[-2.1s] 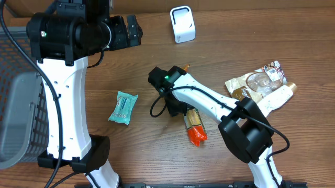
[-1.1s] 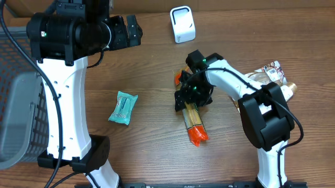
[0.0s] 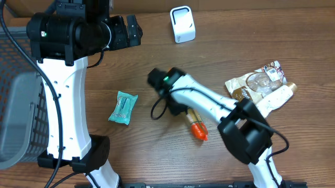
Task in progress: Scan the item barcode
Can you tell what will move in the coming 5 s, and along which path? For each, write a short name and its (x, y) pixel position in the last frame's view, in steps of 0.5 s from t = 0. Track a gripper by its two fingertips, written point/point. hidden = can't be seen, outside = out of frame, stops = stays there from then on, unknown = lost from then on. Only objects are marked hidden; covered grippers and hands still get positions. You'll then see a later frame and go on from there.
spaghetti packet with orange ends: (186, 105) (184, 106) (183, 106) (183, 105) (190, 91) (196, 75) (198, 53) (203, 30) hidden (197, 18) (198, 18)
robot's right gripper: (182, 109)/(195, 102) (178, 112)/(198, 103) (177, 116)/(192, 106) (186, 110)/(189, 107) (182, 99)/(186, 98) (194, 82)/(195, 81) (196, 57)/(198, 56) (202, 16)/(206, 14) (202, 15)/(205, 12) (203, 22)/(205, 20) (204, 22)/(206, 20)

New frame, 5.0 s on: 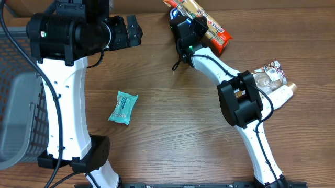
spaghetti packet with orange ends: (198, 18) (199, 22) (242, 40) (272, 67) (268, 83) (266, 87) stops
teal wipes packet: (123, 108) (123, 108) (123, 108) (123, 108) (123, 108) (123, 108) (123, 108) (122, 108) (126, 107) (148, 101) (171, 95)
robot's right gripper: (204, 22)/(206, 20) (204, 28)/(207, 25) (241, 32)/(246, 31) (268, 64)/(272, 67) (265, 82)/(275, 92) (234, 46)/(255, 57) (150, 71)/(169, 72) (117, 95)/(136, 87) (122, 112)/(140, 99) (149, 101)/(170, 92) (164, 87)/(186, 79)

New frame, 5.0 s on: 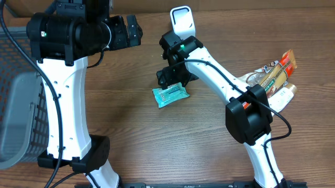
teal wipes packet: (171, 95) (171, 95) (166, 96) (159, 98) (160, 98) hidden (175, 107) (175, 106) (173, 104) (172, 102) (171, 101)
robot's right gripper: (164, 87)/(186, 79) (175, 90)/(194, 84) (168, 92)/(180, 91) (170, 100)/(170, 100) (191, 91)/(191, 91) (207, 103)/(207, 103) (178, 114)/(178, 114) (168, 118)/(188, 106) (157, 115)/(176, 108) (170, 112)/(190, 105) (190, 98)/(194, 97)

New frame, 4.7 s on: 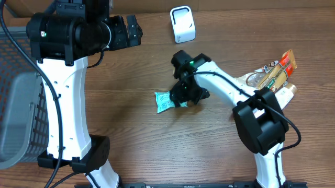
teal wipes packet: (171, 101) (171, 101) (171, 101) (171, 101) (171, 101) (171, 101) (171, 101) (171, 101) (172, 101) (174, 102) (178, 105)
robot's right gripper: (177, 105)/(197, 99) (186, 98)/(188, 98) (182, 96)/(182, 96) (176, 100)/(189, 98) (181, 96)/(190, 95) (182, 98)/(182, 98) (184, 98)/(184, 98) (182, 100)/(182, 100) (180, 103)/(182, 103) (170, 104)/(189, 105) (163, 96)/(185, 92)

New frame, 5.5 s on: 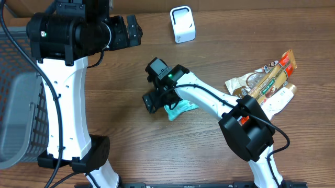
teal wipes packet: (181, 107) (198, 105) (201, 96) (202, 94) (201, 94) (199, 94) (193, 91) (190, 86) (193, 60) (195, 18) (194, 4)
robot's right gripper: (149, 108)/(170, 100) (175, 116)/(197, 106) (194, 75)/(219, 77) (198, 90)/(217, 96) (198, 95)/(216, 101) (200, 94)/(215, 101) (201, 92)/(202, 93) (198, 90)/(198, 90) (203, 65)/(203, 65) (205, 18)/(205, 18) outside

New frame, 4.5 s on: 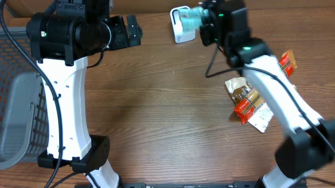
teal wipes packet: (195, 18) (194, 4) (191, 9) (190, 10) (209, 20) (233, 32) (260, 68) (275, 92) (274, 96) (273, 97) (271, 96)
robot's right gripper: (205, 18)/(205, 18) outside (195, 10)/(195, 10) (194, 11)/(194, 10) (188, 18)/(188, 18) (252, 40)/(252, 40) (301, 78)/(301, 78) (277, 87)/(293, 100) (255, 83)/(278, 88) (245, 91)/(271, 90) (241, 93)/(269, 86)

